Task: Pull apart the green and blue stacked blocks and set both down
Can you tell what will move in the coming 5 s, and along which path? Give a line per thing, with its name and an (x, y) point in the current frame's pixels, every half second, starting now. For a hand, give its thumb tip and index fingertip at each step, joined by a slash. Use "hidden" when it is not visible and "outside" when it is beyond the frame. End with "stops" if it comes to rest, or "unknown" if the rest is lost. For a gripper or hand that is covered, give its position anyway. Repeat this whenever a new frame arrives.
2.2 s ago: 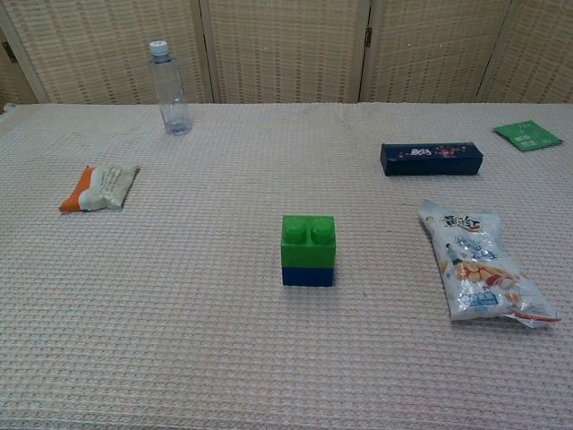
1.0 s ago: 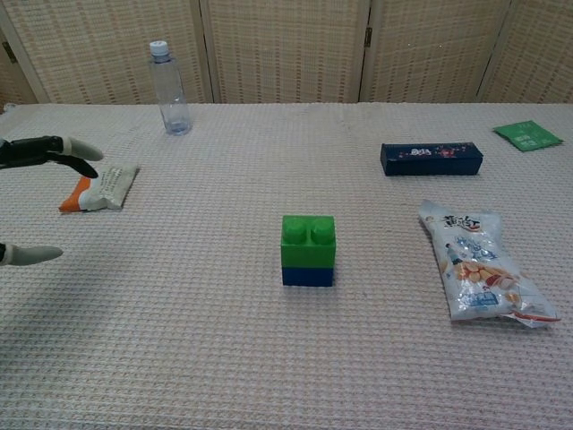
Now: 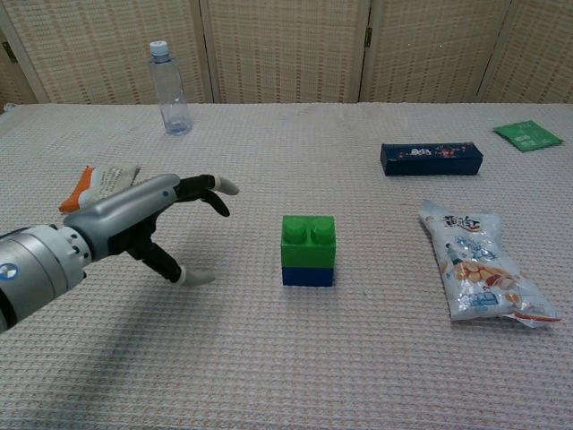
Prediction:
green toy block: (308, 241) (308, 241) (308, 241) (309, 241) (308, 234) (299, 220) (286, 207) (256, 171) (245, 143) (244, 140) (235, 141)
blue toy block: (308, 262) (308, 262) (308, 262) (309, 263) (308, 256) (301, 244) (291, 235) (264, 201) (256, 178) (255, 176) (245, 174)
left robot hand: (215, 278)/(238, 192) (261, 273)/(278, 193) (297, 268)/(309, 199) (305, 260)/(311, 205) (305, 253)/(308, 204) (296, 239)/(298, 193) (283, 227)/(285, 177) (254, 192)/(257, 140) (242, 167)/(246, 113) (241, 163)/(244, 109) (232, 161)/(235, 112)
right robot hand: outside outside outside outside outside outside outside (553, 271)/(502, 178) (457, 262)/(419, 175) (383, 247)/(357, 170) (347, 220)/(329, 143)

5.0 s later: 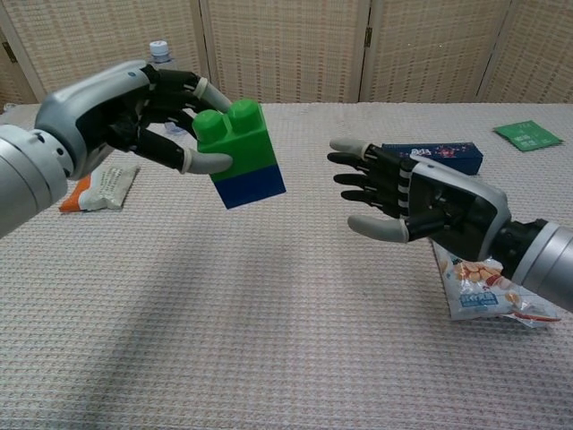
green toy block: (235, 141) (245, 147) (251, 153) (258, 160) (260, 160) (259, 157) (259, 148) (273, 114) (260, 90) (221, 102) (202, 156)
blue toy block: (245, 174) (256, 181) (262, 187) (266, 194) (263, 193) (262, 190) (261, 180) (279, 173) (301, 171) (340, 171) (391, 183)
left robot hand: (232, 161)/(235, 112) (243, 169)/(245, 117) (248, 175)/(251, 123) (254, 181)/(258, 130) (254, 179)/(259, 128) (254, 176)/(257, 124) (254, 166)/(255, 112) (268, 131)/(266, 78) (254, 107)/(252, 56) (216, 119)/(217, 68) (196, 172)/(202, 123)
right robot hand: (347, 220)/(329, 143) (318, 210)/(301, 146) (293, 217)/(280, 158) (277, 214)/(273, 162) (270, 215)/(270, 162) (268, 211)/(269, 157) (265, 202)/(269, 149) (273, 204)/(285, 161) (291, 205)/(308, 164) (338, 203)/(350, 160) (401, 209)/(401, 167)

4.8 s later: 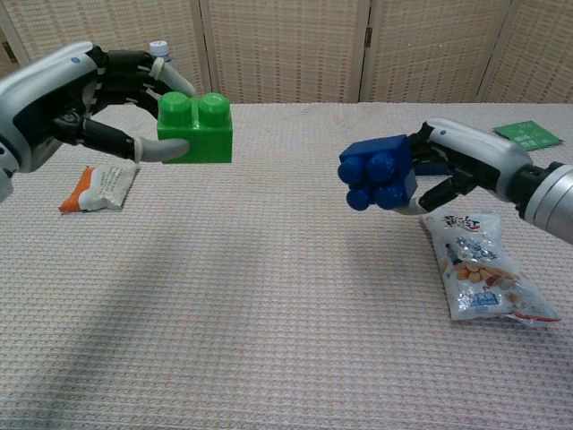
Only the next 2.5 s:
green toy block: (195, 130) (212, 194) (218, 215) (222, 249) (217, 270) (221, 272)
blue toy block: (378, 173) (410, 198) (402, 218) (390, 241) (385, 242) (384, 242)
left robot hand: (189, 147)/(195, 95) (207, 210)/(211, 165) (213, 227)/(218, 187) (218, 254)/(229, 206) (211, 253)/(230, 177) (201, 255)/(227, 168)
right robot hand: (387, 202)/(392, 158) (423, 218)/(414, 180) (423, 232)/(406, 197) (429, 242)/(402, 203) (457, 212)/(413, 141) (488, 178)/(435, 96)

